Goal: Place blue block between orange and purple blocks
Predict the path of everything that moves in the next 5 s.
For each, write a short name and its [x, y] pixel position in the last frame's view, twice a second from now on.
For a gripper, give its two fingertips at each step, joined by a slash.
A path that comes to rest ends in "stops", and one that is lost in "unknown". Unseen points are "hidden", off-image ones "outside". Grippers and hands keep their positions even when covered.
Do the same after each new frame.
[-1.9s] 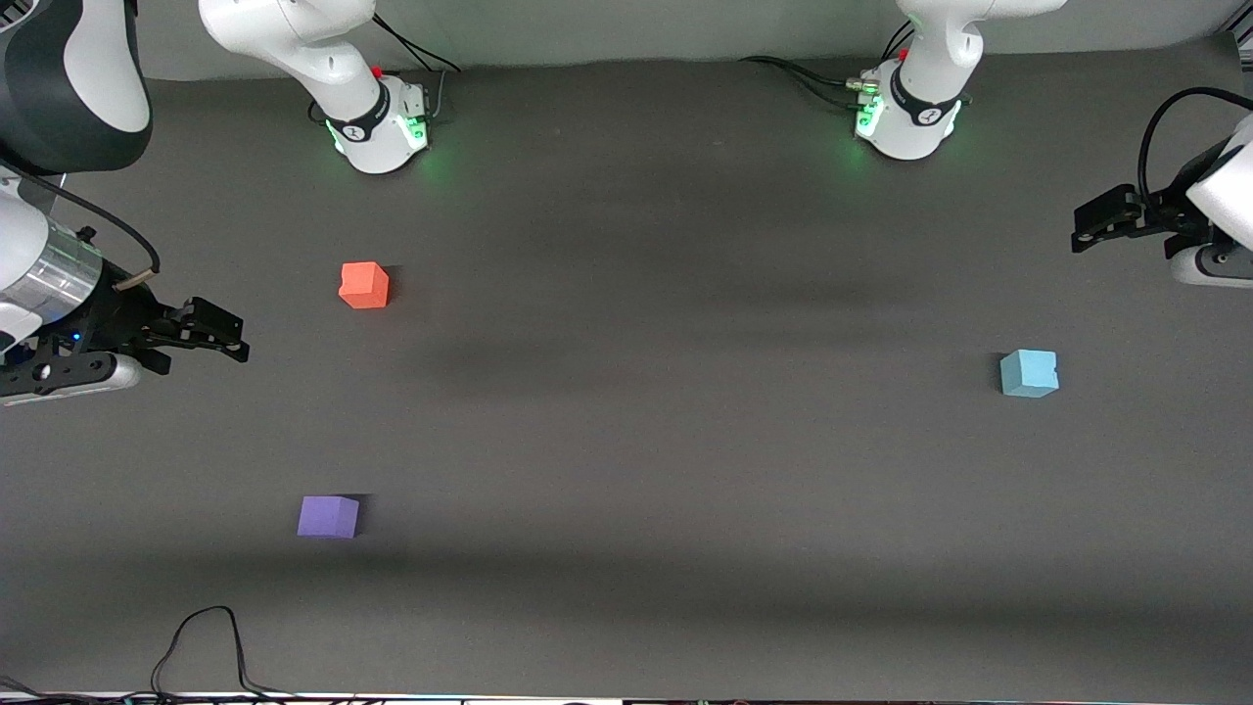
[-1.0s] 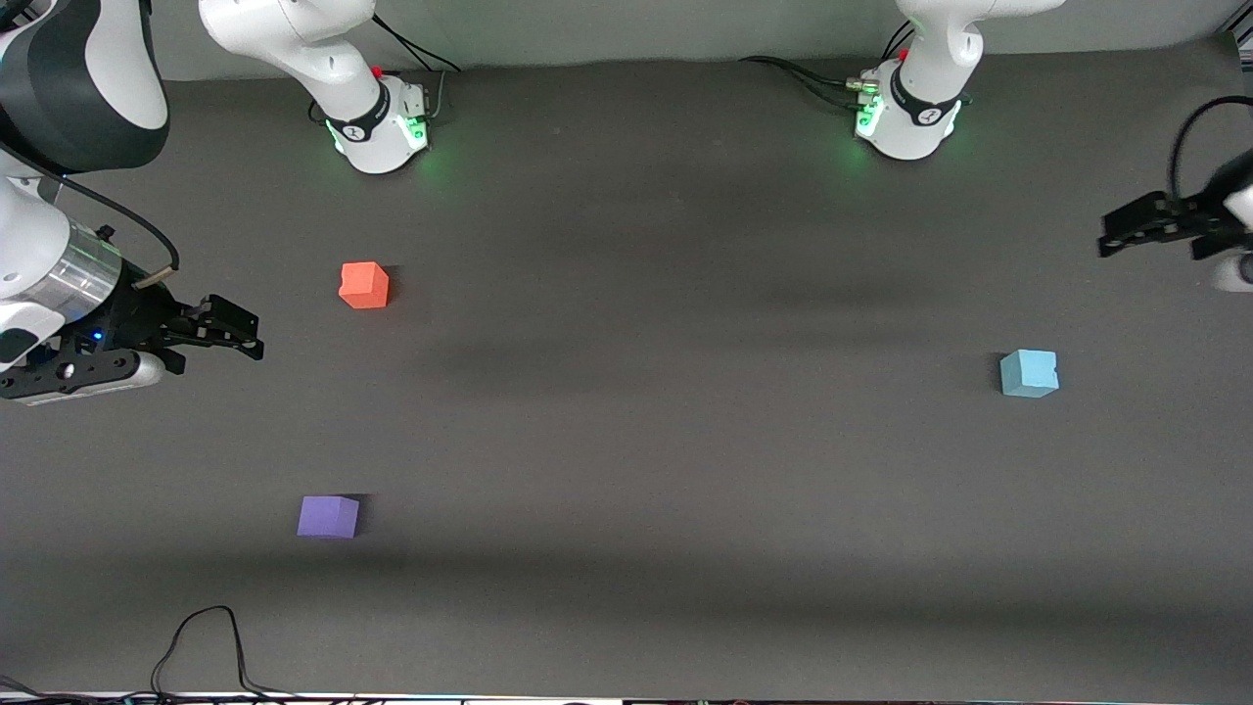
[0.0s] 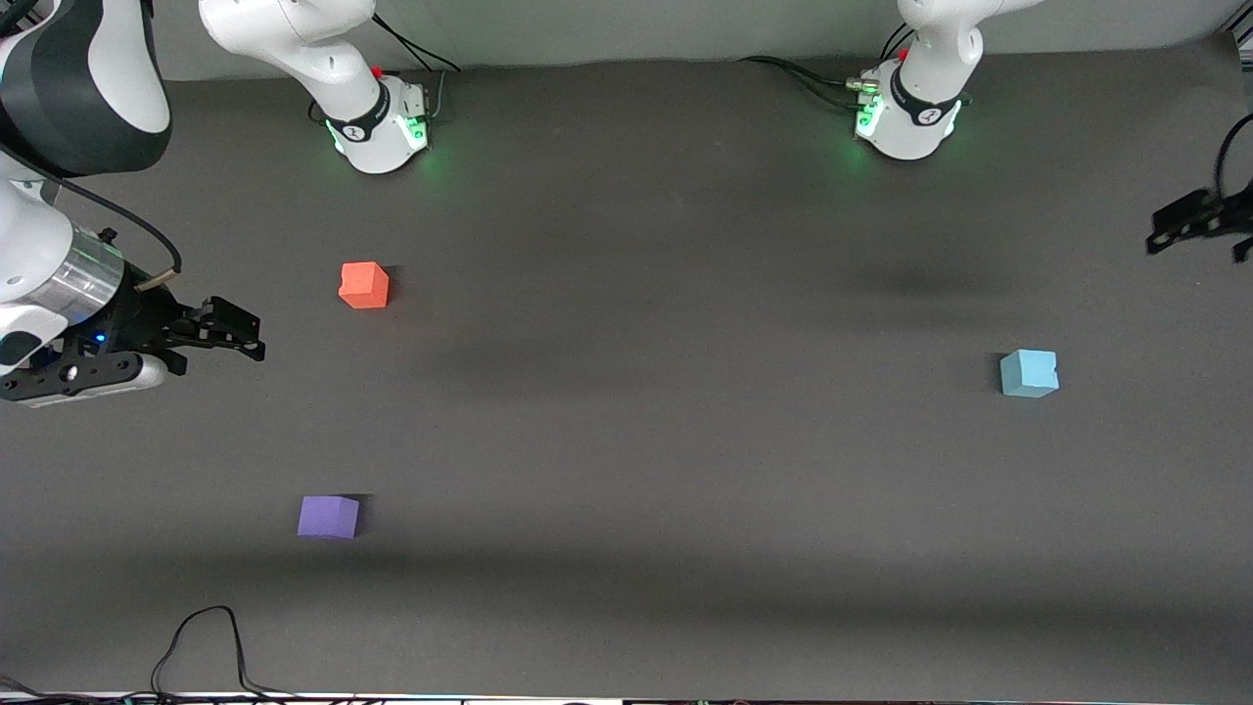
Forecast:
light blue block: [1030, 372] [1030, 372] [1030, 372] [1030, 372] hidden hidden hidden hidden hidden [593, 343] [593, 343]
robot's left gripper: [1157, 244]/[1239, 251] [1071, 315]/[1137, 323] [1021, 358]/[1079, 367] [1005, 371]/[1058, 379] [1014, 375]/[1046, 380] [1062, 377]/[1100, 382] [894, 366]/[934, 363] [666, 339]/[699, 335] [584, 332]/[612, 329] [574, 343]/[608, 340] [586, 342]/[646, 335]
robot's right gripper: [190, 368]/[261, 355] [190, 368]/[261, 355] [188, 369]/[260, 356] [188, 370]/[260, 357] [189, 370]/[261, 358] [187, 371]/[259, 358] [189, 372]/[261, 359] [197, 375]/[268, 362] [196, 380]/[268, 367] [216, 389]/[288, 374] [238, 370]/[309, 353]

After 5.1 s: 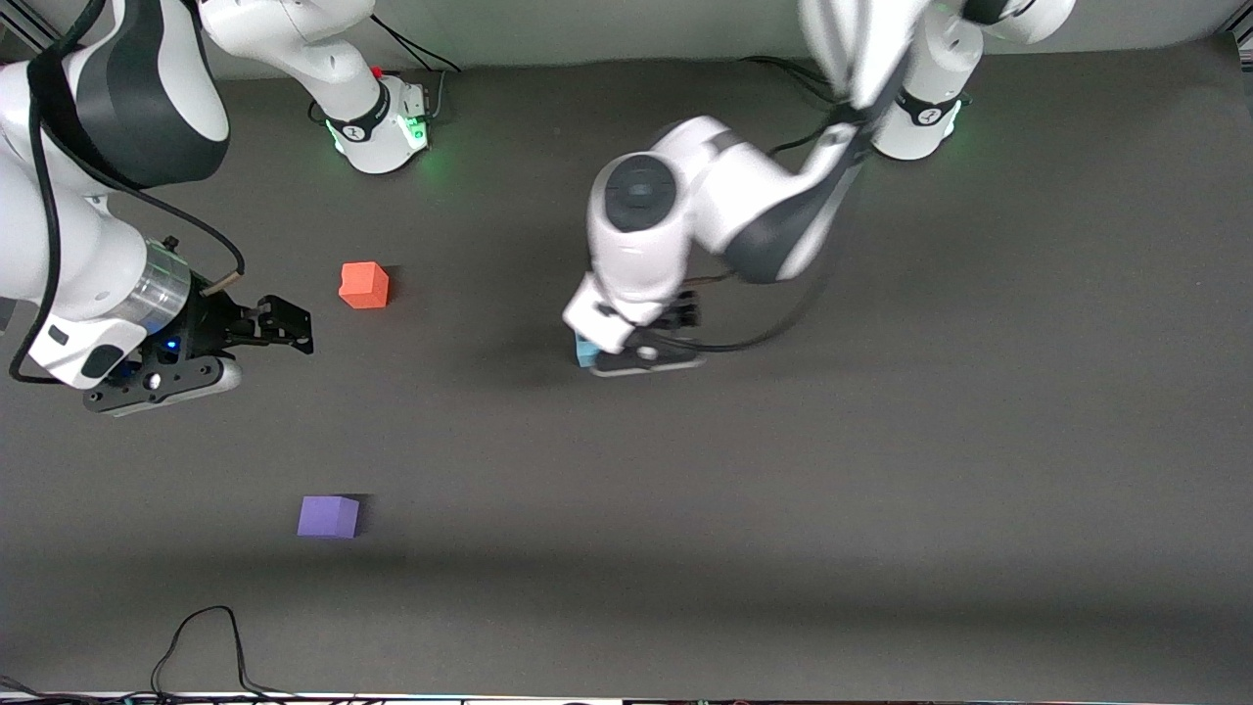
light blue block: [593, 343] [593, 343] [593, 343] [593, 343] [593, 343] [593, 343] [593, 343] [593, 343] [593, 343] [587, 340] [546, 318]
robot's left gripper: [605, 341]/[668, 334] [821, 337]/[894, 332] [1012, 277]/[1089, 279] [1057, 274]/[1137, 274] [1074, 270]/[1158, 270] [1072, 285]/[1157, 285] [1064, 287]/[1146, 288] stops
robot's right gripper: [238, 365]/[308, 348] [318, 336]/[384, 309] [464, 318]/[528, 294] [566, 345]/[624, 333] [566, 356]/[618, 350] [553, 355]/[603, 349] [555, 346]/[606, 341] [572, 324]/[622, 319] [567, 336]/[616, 331] [580, 340]/[609, 338] [563, 325]/[597, 325]

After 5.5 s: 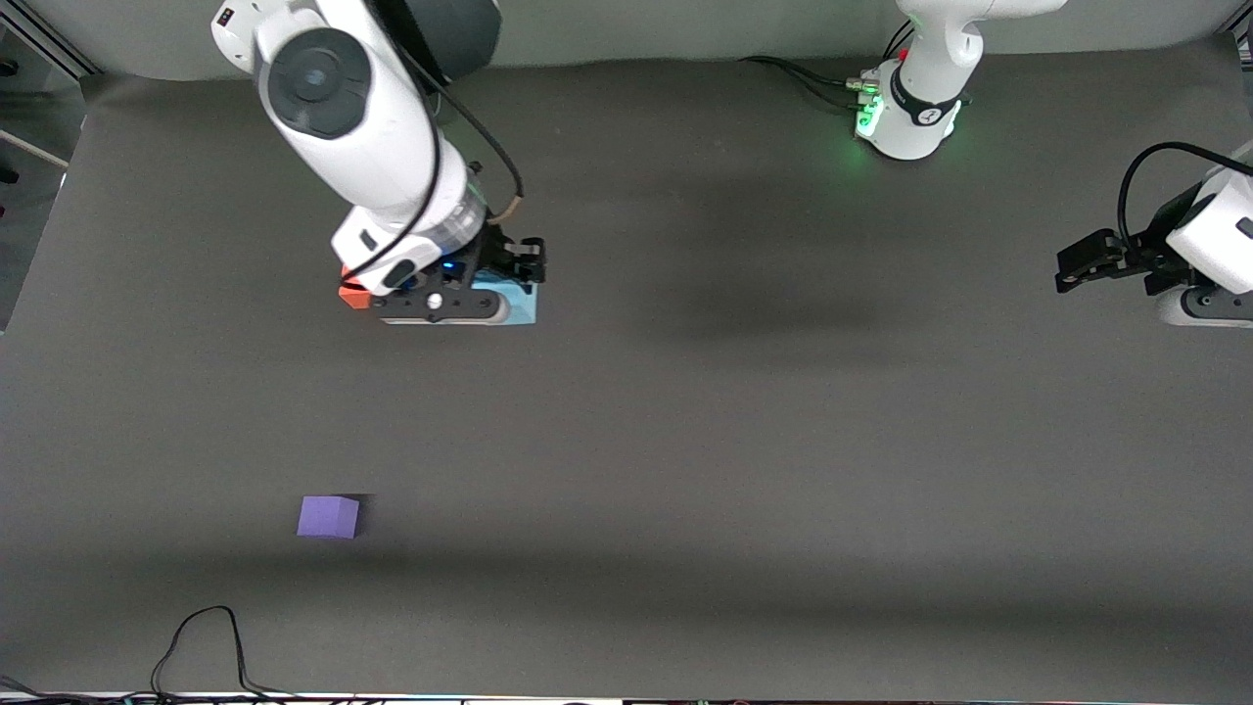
light blue block: [505, 296] [313, 321] [237, 340] [301, 366] [350, 385] stops
robot's right gripper: [485, 286]/[527, 286] [311, 318]/[353, 312] [209, 336]/[244, 329] [295, 371]/[327, 367] [340, 383]/[369, 379] [340, 390]/[367, 384] [325, 392]/[365, 385] [311, 399]/[359, 391] [264, 374]/[319, 359] [208, 341]/[283, 321] [201, 326]/[279, 305]

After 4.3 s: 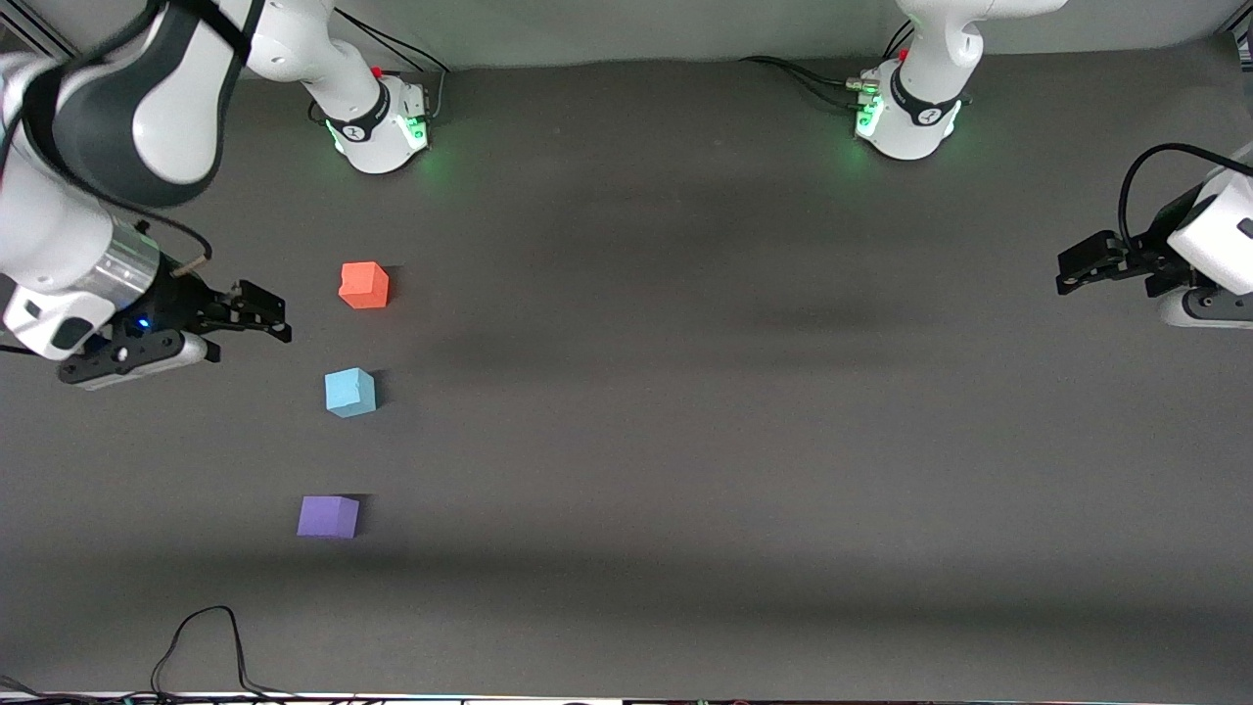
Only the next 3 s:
robot's right gripper: [224, 354]/[288, 336] [207, 329]/[286, 307] [198, 323]/[277, 301] [195, 334]/[270, 311] [172, 326]/[249, 299] [134, 304]/[210, 275] [119, 302]/[195, 280]

